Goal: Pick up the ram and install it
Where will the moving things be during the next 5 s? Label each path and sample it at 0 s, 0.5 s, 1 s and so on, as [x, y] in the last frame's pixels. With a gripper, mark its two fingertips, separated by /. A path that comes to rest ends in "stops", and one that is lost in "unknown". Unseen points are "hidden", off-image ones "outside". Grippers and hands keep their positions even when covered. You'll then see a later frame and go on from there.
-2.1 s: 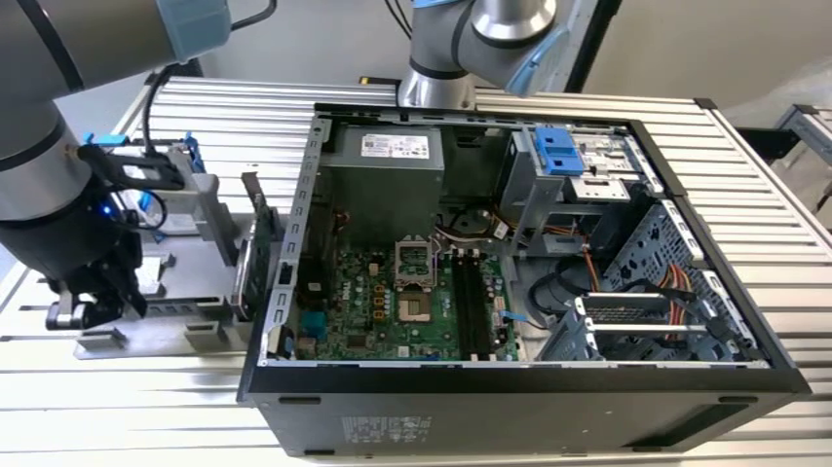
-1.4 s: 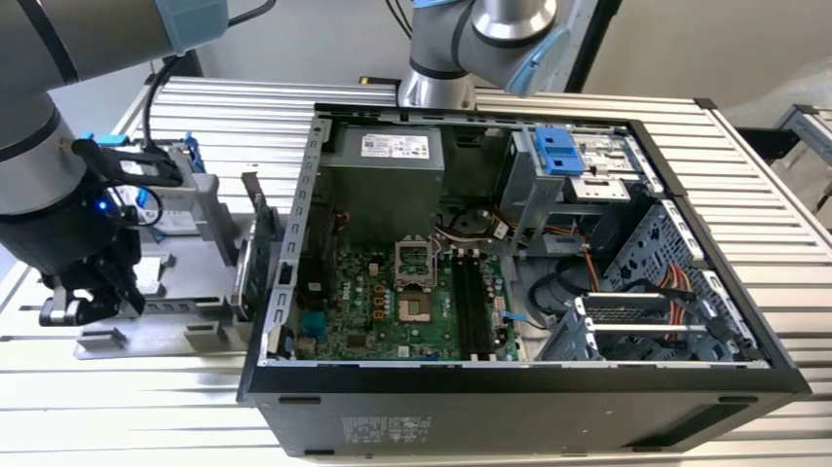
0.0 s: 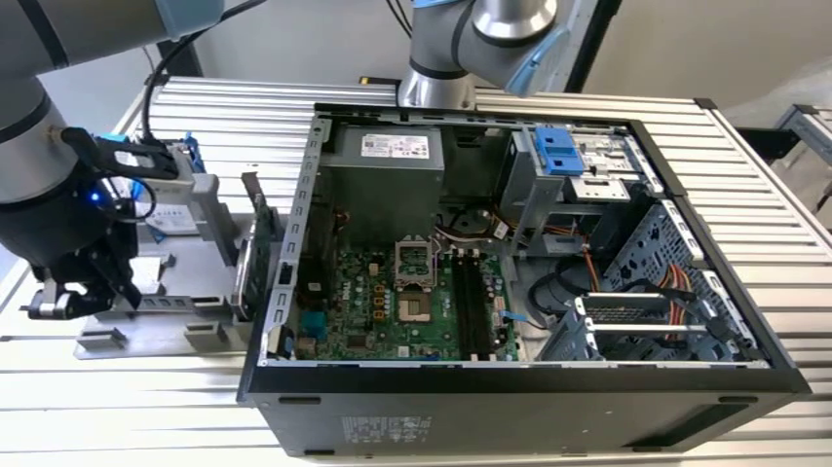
RAM stick: [138, 304] [131, 299] [125, 294] [121, 289] [117, 284] [113, 279] [111, 277] [110, 275] [108, 272] [105, 270] [103, 267]
gripper: [127, 302]/[127, 302] [124, 297]/[124, 297] [119, 292]/[119, 292] [115, 287]/[115, 287] [112, 282]/[112, 282] [109, 278]/[109, 278] [106, 276]/[106, 276] [105, 274]/[105, 274] [103, 271]/[103, 271] [101, 269]/[101, 269] [99, 266]/[99, 266]

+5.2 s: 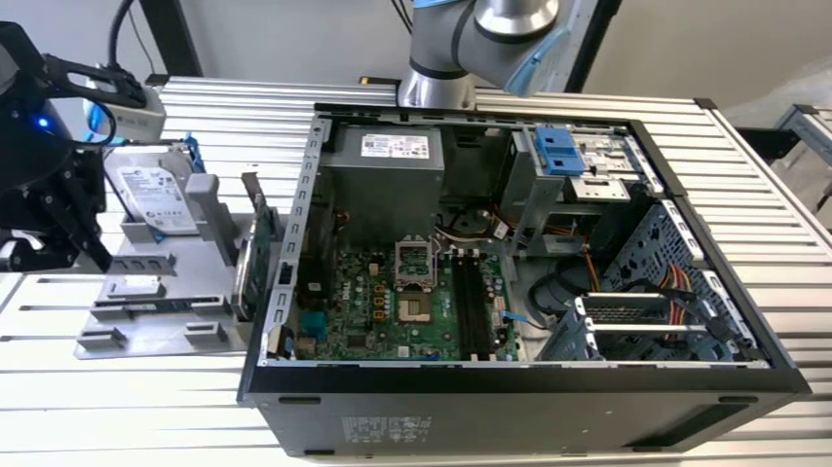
RAM stick: [101, 266] [98, 263] [95, 259] [92, 256] [88, 253] [85, 249] [83, 247] [79, 243] [75, 240] [72, 236] [69, 232]
gripper: [98, 264]/[98, 264] [95, 261]/[95, 261] [92, 258]/[92, 258] [89, 254]/[89, 254] [87, 251]/[87, 251] [84, 248]/[84, 248] [82, 245]/[82, 245] [79, 241]/[79, 241] [76, 237]/[76, 237] [73, 233]/[73, 233] [70, 230]/[70, 230]

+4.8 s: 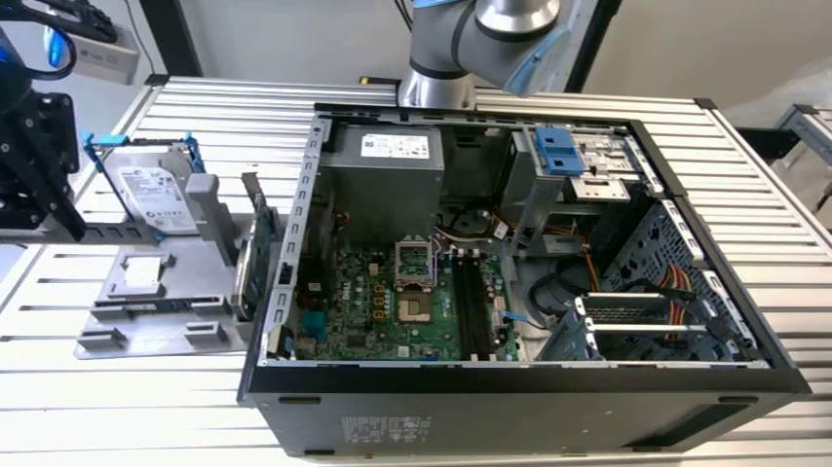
RAM stick: [70, 233] [67, 229] [63, 224] [59, 220] [56, 215] [60, 215] [65, 215] [70, 215] [76, 215] [84, 215] [93, 215]
gripper: [71, 231]/[71, 231] [68, 228]/[68, 228] [64, 223]/[64, 223] [60, 218]/[60, 218] [57, 214]/[57, 214] [57, 213]/[57, 213] [62, 213]/[62, 213] [71, 213]/[71, 213] [79, 214]/[79, 214] [89, 214]/[89, 214] [99, 214]/[99, 214]

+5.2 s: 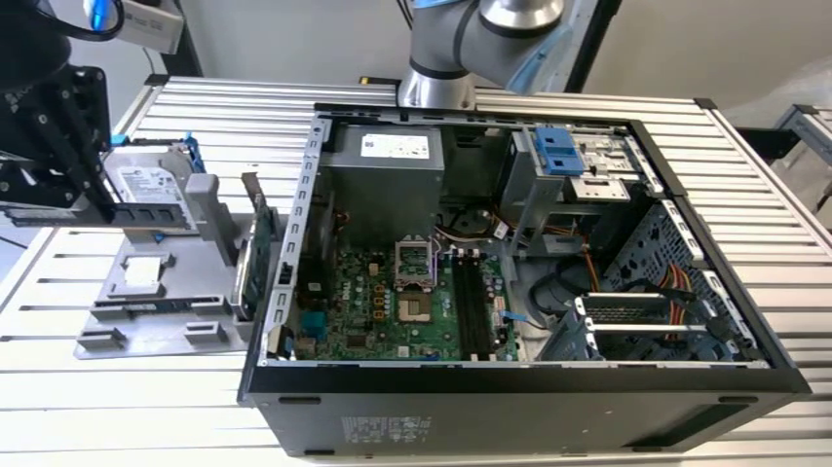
RAM stick: [96, 215] [106, 215] [115, 215] [125, 215] [135, 215] [144, 216] [153, 217] [162, 217] [171, 217] [180, 217] [188, 217]
gripper: [103, 214]/[103, 214] [114, 214]/[114, 214] [124, 214]/[124, 214] [134, 214]/[134, 214] [144, 214]/[144, 214] [152, 214]/[152, 214] [161, 214]/[161, 214] [171, 215]/[171, 215] [180, 215]/[180, 215] [188, 215]/[188, 215] [196, 215]/[196, 215]

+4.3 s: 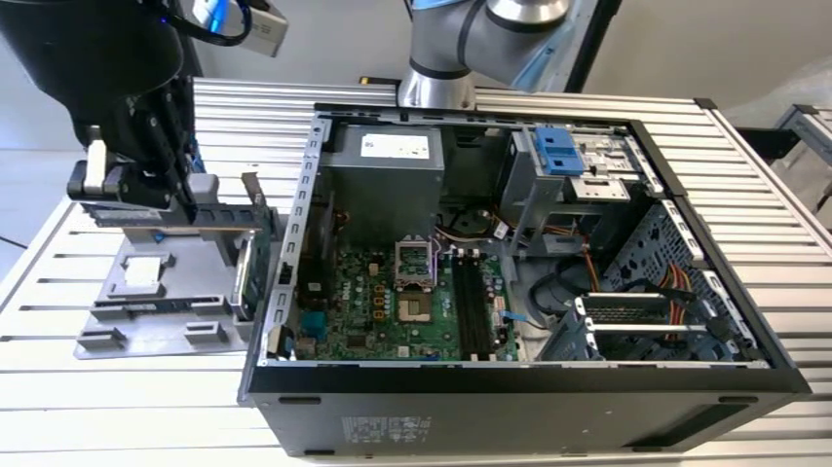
RAM stick: [177, 217] [185, 217] [193, 217] [201, 217] [208, 217] [216, 217] [222, 217] [229, 217] [235, 217] [242, 217] [248, 217]
gripper: [185, 215]/[185, 215] [193, 215]/[193, 215] [200, 215]/[200, 215] [208, 215]/[208, 215] [216, 215]/[216, 215] [224, 215]/[224, 215] [231, 215]/[231, 215] [239, 215]/[239, 215] [246, 216]/[246, 216] [252, 216]/[252, 216] [258, 216]/[258, 216]

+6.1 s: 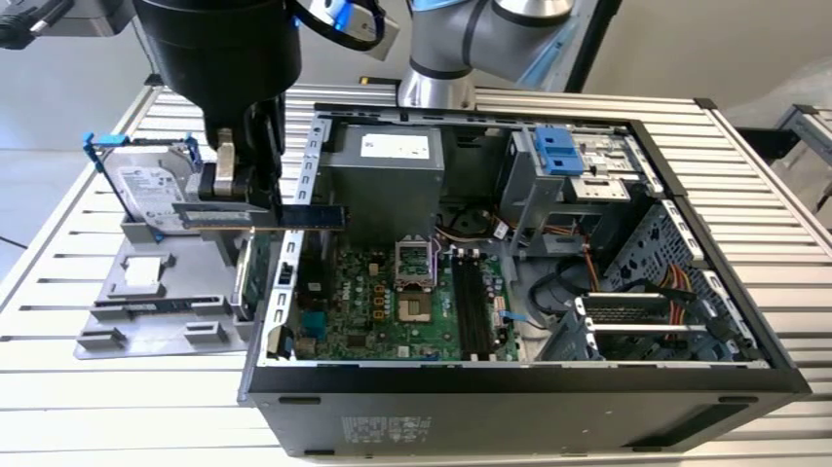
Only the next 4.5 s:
RAM stick: [261, 217] [268, 218] [273, 218] [278, 218] [280, 218] [282, 218] [286, 218] [290, 218] [296, 218] [300, 218]
gripper: [271, 216]/[271, 216] [277, 216]/[277, 216] [282, 216]/[282, 216] [285, 216]/[285, 216] [285, 216]/[285, 216] [290, 216]/[290, 216] [293, 216]/[293, 216] [298, 216]/[298, 216] [302, 216]/[302, 216] [308, 216]/[308, 216]

